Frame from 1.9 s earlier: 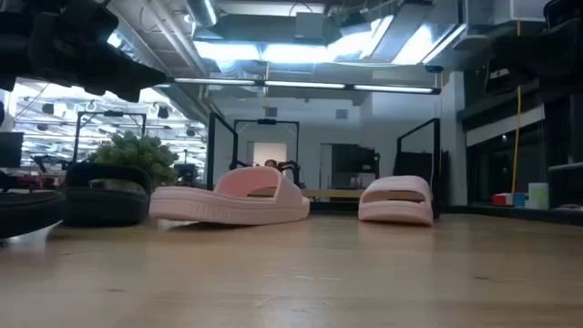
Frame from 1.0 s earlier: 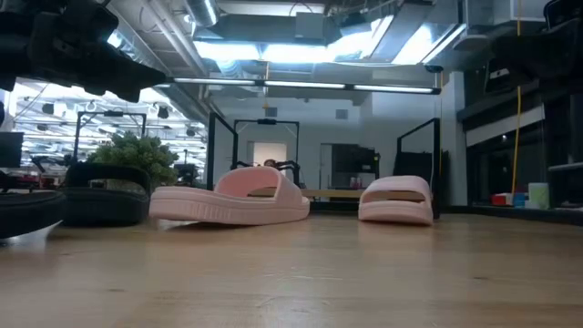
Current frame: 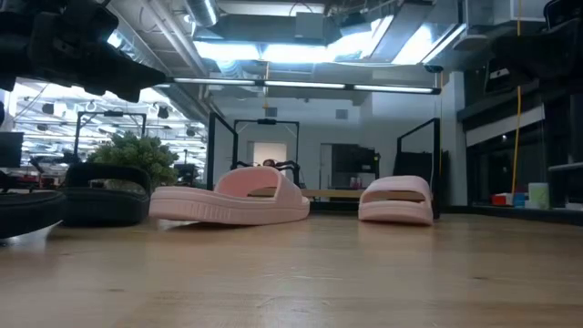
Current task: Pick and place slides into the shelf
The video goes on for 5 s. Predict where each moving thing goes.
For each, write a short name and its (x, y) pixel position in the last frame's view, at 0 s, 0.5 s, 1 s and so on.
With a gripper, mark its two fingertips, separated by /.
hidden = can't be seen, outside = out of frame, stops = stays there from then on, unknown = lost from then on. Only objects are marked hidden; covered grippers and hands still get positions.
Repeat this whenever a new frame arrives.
robot's left gripper: (165, 79)/(165, 79) (165, 79)/(165, 79) (165, 79)/(165, 79) (164, 79)/(164, 79) (164, 79)/(164, 79) (164, 79)/(164, 79) (164, 79)/(164, 79) (165, 78)/(165, 78) (165, 75)/(165, 75) (153, 65)/(153, 65) (150, 79)/(150, 79)

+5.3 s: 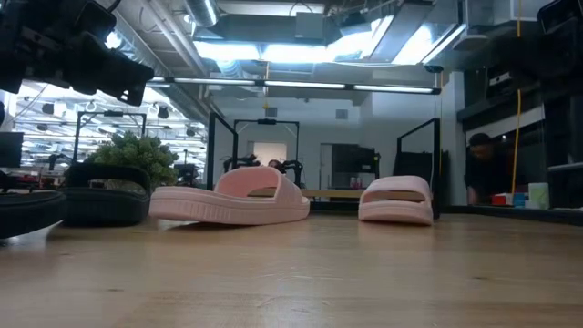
robot's right gripper: (495, 46)/(493, 47) (500, 5)/(498, 6) (460, 17)/(458, 18) (429, 34)/(428, 35) (425, 66)/(425, 67) (426, 58)/(425, 58) (416, 134)/(416, 133) (408, 159)/(406, 153) (407, 189)/(405, 179) (400, 204)/(400, 192) (398, 199)/(398, 190)

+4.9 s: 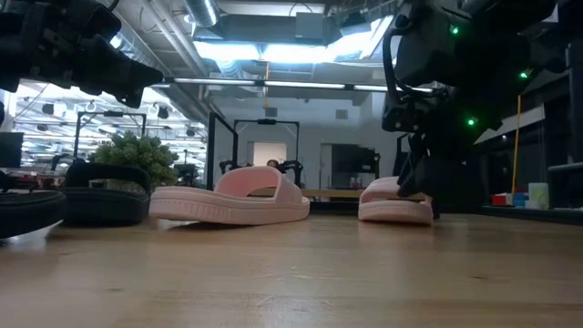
robot's right gripper: (398, 200)/(398, 190) (398, 199)/(399, 191) (400, 206)/(399, 190) (402, 206)/(402, 192) (402, 203)/(402, 193) (394, 203)/(393, 193) (378, 153)/(376, 144) (399, 146)/(397, 138) (390, 137)/(387, 127) (408, 173)/(407, 161) (405, 179)/(410, 159)

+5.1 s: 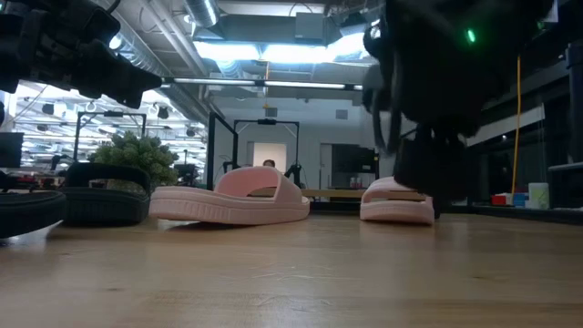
robot's right gripper: (410, 189)/(415, 167) (412, 208)/(419, 180) (401, 191)/(408, 164) (399, 192)/(407, 166) (392, 197)/(401, 173) (396, 202)/(404, 177) (401, 204)/(409, 179) (395, 206)/(402, 182) (393, 206)/(400, 183) (395, 198)/(398, 191) (407, 204)/(407, 203)

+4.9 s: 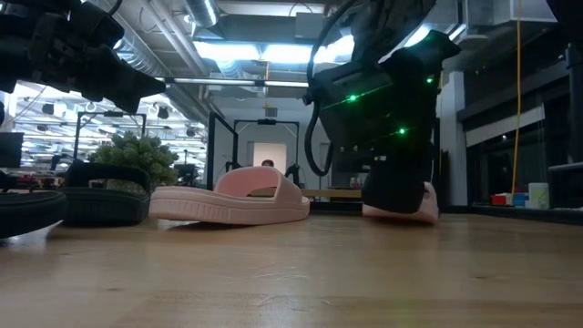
pink slide sandal: (400, 201) (391, 189) (389, 173) (388, 138) (372, 116) (332, 66) (314, 66) (298, 94) (289, 119) (274, 134) (262, 148)
robot's right gripper: (403, 202)/(404, 201) (390, 192)/(390, 190) (380, 164)/(381, 163) (383, 117)/(384, 116) (369, 94)/(370, 93) (334, 43)/(335, 42) (318, 43)/(318, 42) (302, 75)/(302, 74) (285, 105)/(285, 104) (277, 121)/(277, 120) (268, 125)/(269, 124)

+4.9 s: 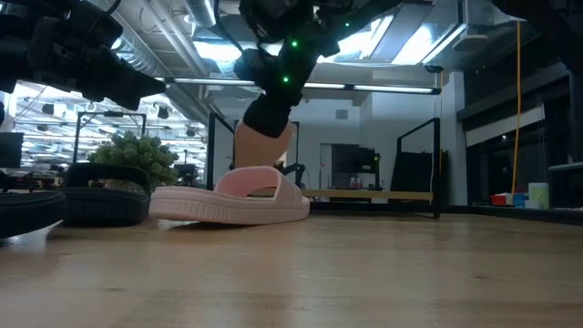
pink slide sandal: (262, 147) (263, 153) (259, 158) (266, 160) (266, 163) (262, 167) (258, 170) (257, 171) stops
robot's right gripper: (267, 123)/(268, 122) (265, 138)/(265, 137) (259, 138)/(260, 138) (267, 144)/(267, 143) (265, 144)/(266, 143) (261, 150)/(261, 149) (254, 158)/(254, 157) (254, 164)/(254, 161) (251, 168)/(251, 163) (248, 171)/(252, 159) (238, 164)/(243, 151)

